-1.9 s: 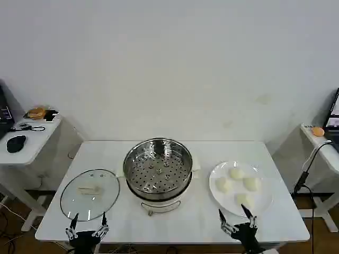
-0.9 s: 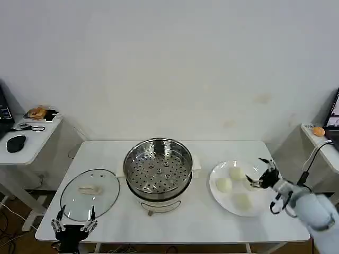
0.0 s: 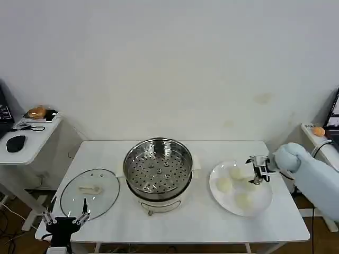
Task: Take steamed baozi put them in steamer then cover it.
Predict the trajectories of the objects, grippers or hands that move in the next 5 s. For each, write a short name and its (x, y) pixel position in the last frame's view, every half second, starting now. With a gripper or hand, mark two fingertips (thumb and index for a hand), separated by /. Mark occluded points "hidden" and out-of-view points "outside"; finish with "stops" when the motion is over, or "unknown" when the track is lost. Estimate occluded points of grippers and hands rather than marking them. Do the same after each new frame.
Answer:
white baozi: (237, 173) (237, 173) (236, 173) (225, 164) (208, 148) (190, 133) (163, 149) (155, 154) stops
robot's left gripper: (59, 195)/(85, 196) (56, 194)/(82, 195) (55, 193)/(81, 194) (55, 193)/(81, 194) (54, 192)/(80, 193) (47, 189)/(75, 190) (39, 191)/(67, 191) (37, 191)/(65, 191) (36, 191)/(65, 191) (38, 189)/(66, 189) (45, 182)/(73, 183)
robot's right gripper: (243, 182)/(240, 167) (238, 181)/(235, 167) (236, 180)/(234, 169) (238, 173)/(236, 161) (217, 143)/(214, 130) (178, 148)/(172, 136) (163, 158)/(152, 149) (159, 160)/(148, 154) (162, 161)/(147, 154) (165, 152)/(151, 142) (210, 155)/(200, 140)

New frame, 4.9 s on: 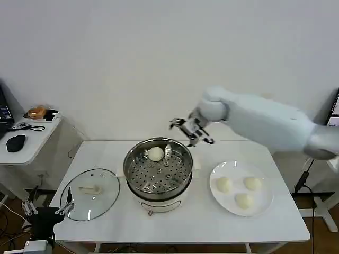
white baozi: (224, 184) (224, 184) (224, 184) (224, 184) (224, 184) (225, 182) (219, 170) (202, 150) (171, 149) (147, 162) (141, 168)
robot's left gripper: (42, 183)/(71, 184) (53, 179)/(81, 181) (54, 182)/(81, 184) (53, 183)/(79, 185) (53, 182)/(79, 185) (53, 182)/(79, 184) (53, 181)/(80, 183) (52, 178)/(79, 181) (48, 179)/(75, 181) stops
robot's right gripper: (199, 151)/(189, 136) (233, 177)/(226, 161) (234, 194)/(227, 177) (227, 196)/(222, 180) (225, 194)/(221, 179) (226, 191)/(222, 179) (224, 172)/(221, 159) (200, 152)/(196, 138) (160, 161)/(158, 147) (142, 174)/(140, 160) (139, 178)/(139, 163)

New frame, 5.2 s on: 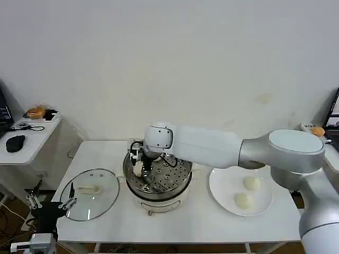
white baozi: (244, 200) (244, 200) (244, 200) (244, 200) (244, 200) (244, 200) (244, 200) (242, 191) (239, 177) (217, 148) (181, 150)
robot's left gripper: (45, 179)/(73, 181) (49, 178)/(76, 180) (56, 177)/(83, 180) (62, 181)/(88, 183) (62, 183)/(88, 186) (61, 184)/(86, 186) (60, 183)/(85, 186) (60, 183)/(86, 186) (61, 182)/(86, 184) (59, 181)/(84, 183) (52, 182)/(78, 184)
robot's right gripper: (139, 179)/(138, 162) (149, 167)/(147, 150) (201, 167)/(196, 149) (241, 186)/(235, 168) (250, 206)/(243, 189) (248, 210)/(242, 193) (246, 210)/(241, 195) (244, 207)/(240, 194) (238, 181)/(235, 167) (213, 149)/(209, 135) (175, 162)/(167, 149)

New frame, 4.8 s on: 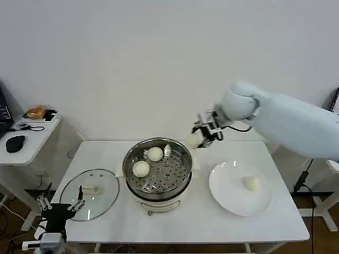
white baozi: (194, 140) (162, 166) (159, 174) (156, 183) stops
white baozi: (252, 184) (252, 184) (252, 184) (252, 184) (252, 184) (252, 184) (252, 184) (252, 184) (252, 184) (252, 183) (252, 176)
robot's left gripper: (55, 181)/(81, 184) (49, 184)/(75, 185) (46, 184)/(73, 185) (46, 184)/(72, 185) (45, 182)/(71, 183) (49, 178)/(75, 181) (56, 179)/(82, 182) (54, 180)/(80, 183) stops
robot's right gripper: (189, 153)/(183, 139) (164, 179)/(154, 167) (159, 190)/(148, 180) (161, 191)/(146, 178) (170, 167)/(158, 152) (218, 162)/(211, 145) (250, 182)/(245, 165) (259, 191)/(255, 175) (253, 193)/(250, 177) (253, 191)/(250, 178) (254, 186)/(251, 173)

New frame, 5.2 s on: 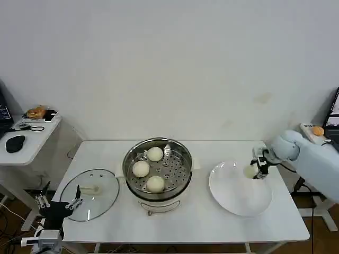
white baozi: (252, 171) (222, 146) (185, 147) (171, 157) (171, 163) stops
robot's left gripper: (54, 180)/(79, 183) (55, 177)/(80, 180) (52, 178)/(78, 181) (50, 178)/(77, 180) (51, 178)/(77, 180) (49, 178)/(76, 180) (52, 179)/(78, 181) (56, 180)/(81, 182) (64, 183)/(87, 186) (71, 183)/(87, 193) (79, 186)/(85, 198)
robot's right gripper: (249, 177)/(246, 164) (216, 154)/(214, 139) (182, 158)/(180, 143) (170, 168)/(169, 153) (171, 173)/(170, 159) (171, 172)/(170, 155) (165, 162)/(166, 144) (161, 147)/(169, 130) (188, 142)/(204, 131) (229, 166)/(248, 161) (242, 180)/(261, 178)

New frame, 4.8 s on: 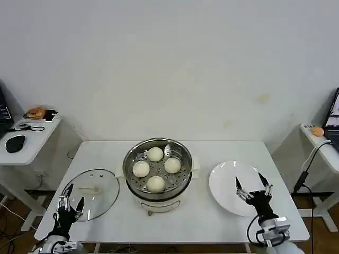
glass lid with cream handle: (90, 195) (90, 195) (90, 195) (90, 195) (89, 194) (84, 193) (75, 187) (69, 171) (93, 161) (121, 161) (148, 162)
human hand: outside outside outside outside (5, 135)/(15, 131) (4, 139)/(15, 132) (4, 140)/(14, 132) (4, 140)/(14, 131) (4, 140)/(15, 131) (4, 139)/(15, 130) (1, 134)/(8, 129)
robot's left gripper: (77, 186)/(87, 197) (81, 185)/(85, 196) (84, 179)/(86, 190) (89, 175)/(91, 186) (90, 179)/(90, 179) (87, 179)/(87, 179) (77, 172)/(77, 172) (68, 155)/(68, 155) (90, 144)/(90, 144) (121, 138)/(121, 138) (149, 143)/(149, 143)
robot's right gripper: (239, 175)/(258, 172) (243, 185)/(263, 183) (243, 189)/(263, 187) (242, 192)/(262, 190) (240, 192)/(260, 191) (237, 193)/(256, 190) (231, 192)/(250, 188) (227, 191)/(246, 187) (225, 195)/(244, 191) (223, 197)/(242, 192) (221, 197)/(239, 193)

